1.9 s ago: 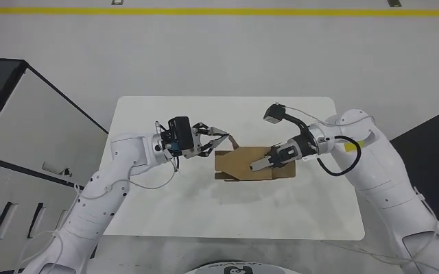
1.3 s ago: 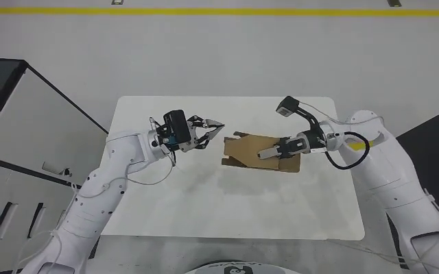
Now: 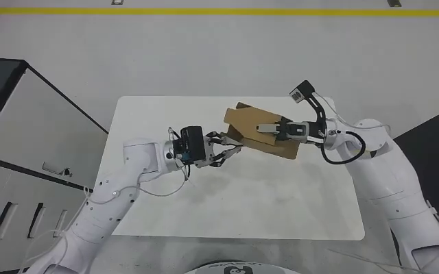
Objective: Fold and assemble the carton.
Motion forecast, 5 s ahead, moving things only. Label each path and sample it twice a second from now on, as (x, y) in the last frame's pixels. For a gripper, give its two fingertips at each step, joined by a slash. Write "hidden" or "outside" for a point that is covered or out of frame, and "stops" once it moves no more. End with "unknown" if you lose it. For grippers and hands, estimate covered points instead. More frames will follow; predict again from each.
robot's left gripper: (245, 144)/(245, 145) (243, 138)/(243, 139) (217, 125)/(217, 126) (224, 125)/(224, 126) (235, 122)/(235, 123) (243, 125)/(243, 126) (247, 131)/(248, 132) (242, 127)/(242, 128) (236, 125)/(236, 125) (247, 135)/(247, 136) (252, 142)/(252, 142)
robot's right gripper: (256, 130)/(256, 130) (259, 130)/(259, 130) (274, 127)/(274, 127) (282, 124)/(282, 124) (277, 123)/(276, 123) (266, 127)/(266, 127) (262, 129)/(261, 129) (261, 129)/(261, 129) (266, 128)/(265, 128) (259, 134)/(258, 134) (256, 137)/(255, 138)

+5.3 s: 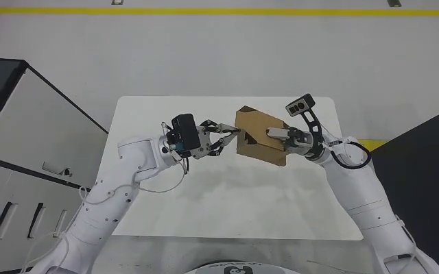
brown cardboard carton: (262, 136) (265, 133) (268, 130) (267, 131) (264, 134) (268, 130) (268, 128) (266, 131) (263, 135) stops
robot's left gripper: (241, 129)/(241, 130) (237, 127)/(237, 128) (238, 127)/(238, 127) (249, 137)/(249, 138) (256, 142)/(256, 143) (244, 131)/(244, 132) (243, 134)/(243, 134) (248, 135)/(248, 136) (253, 143)/(253, 143) (249, 139)/(249, 140) (250, 138)/(250, 139)
robot's right gripper: (263, 135)/(263, 135) (270, 122)/(270, 123) (271, 124)/(271, 124) (268, 132)/(267, 132) (264, 136)/(263, 136) (269, 132)/(269, 132) (269, 125)/(269, 125) (267, 133)/(266, 133) (264, 138)/(263, 138) stops

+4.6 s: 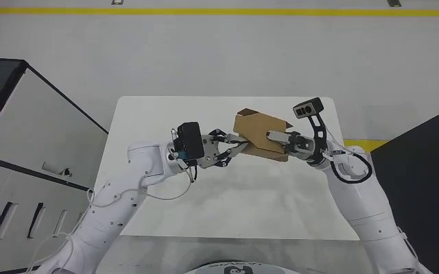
brown cardboard carton: (262, 135) (264, 135) (266, 134) (267, 134) (265, 135) (263, 137) (261, 140) (262, 142) stops
robot's left gripper: (251, 141)/(251, 142) (249, 138)/(249, 139) (247, 133)/(247, 134) (236, 120)/(236, 120) (234, 115)/(235, 115) (235, 112)/(235, 112) (238, 110)/(239, 110) (250, 122)/(250, 122) (250, 123)/(250, 123) (256, 131)/(256, 132) (254, 128)/(254, 128)
robot's right gripper: (263, 137)/(263, 137) (262, 136)/(262, 136) (265, 132)/(264, 133) (272, 129)/(271, 129) (272, 125)/(272, 125) (267, 127)/(266, 127) (266, 128)/(265, 129) stops

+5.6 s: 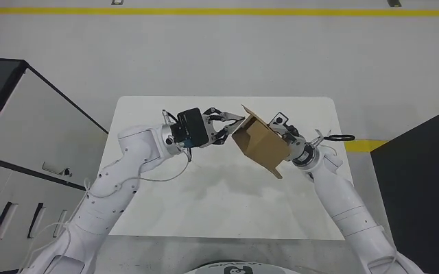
robot's left gripper: (246, 117)/(246, 118) (256, 129)/(256, 129) (258, 131)/(258, 132) (259, 132)/(259, 132) (261, 135)/(261, 135) (261, 136)/(261, 136) (259, 134)/(259, 135) (258, 133)/(258, 134) (260, 131)/(260, 131) (259, 129)/(259, 129) (262, 140)/(262, 140)

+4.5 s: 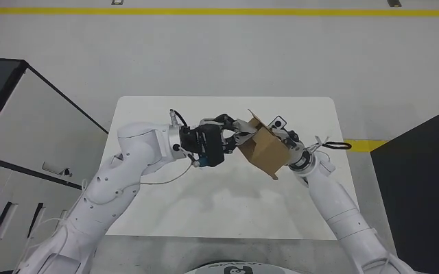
robot's left gripper: (259, 129)/(259, 129) (262, 140)/(262, 140) (260, 137)/(260, 137) (260, 138)/(260, 139) (252, 126)/(252, 126) (252, 112)/(252, 113) (260, 123)/(260, 124) (263, 135)/(263, 135) (259, 135)/(259, 135) (259, 142)/(259, 142) (264, 145)/(264, 145)

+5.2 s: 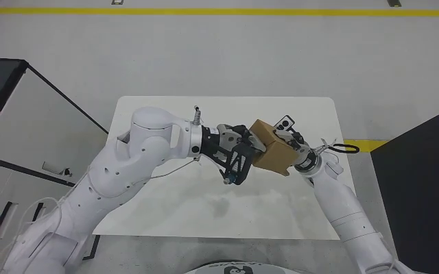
brown cardboard carton: (273, 147) (270, 147) (271, 147) (273, 147) (276, 147) (279, 147) (274, 149) (264, 151) (263, 149) (260, 139) (252, 123)
robot's left gripper: (266, 145)/(266, 146) (261, 138)/(261, 138) (259, 140)/(259, 141) (265, 145)/(264, 145) (253, 128)/(253, 129) (244, 104)/(242, 127) (220, 78)/(221, 137) (171, 73)/(190, 132) (145, 77)/(168, 132) (144, 82)/(165, 140) (144, 82)/(165, 140)
robot's right gripper: (270, 136)/(270, 137) (270, 136)/(270, 137) (270, 136)/(270, 137) (270, 136)/(270, 137) (270, 136)/(270, 137) (276, 136)/(276, 137) (288, 138)/(287, 139) (251, 158)/(251, 158) (251, 158)/(251, 158) (246, 149)/(246, 149) (241, 144)/(241, 144)

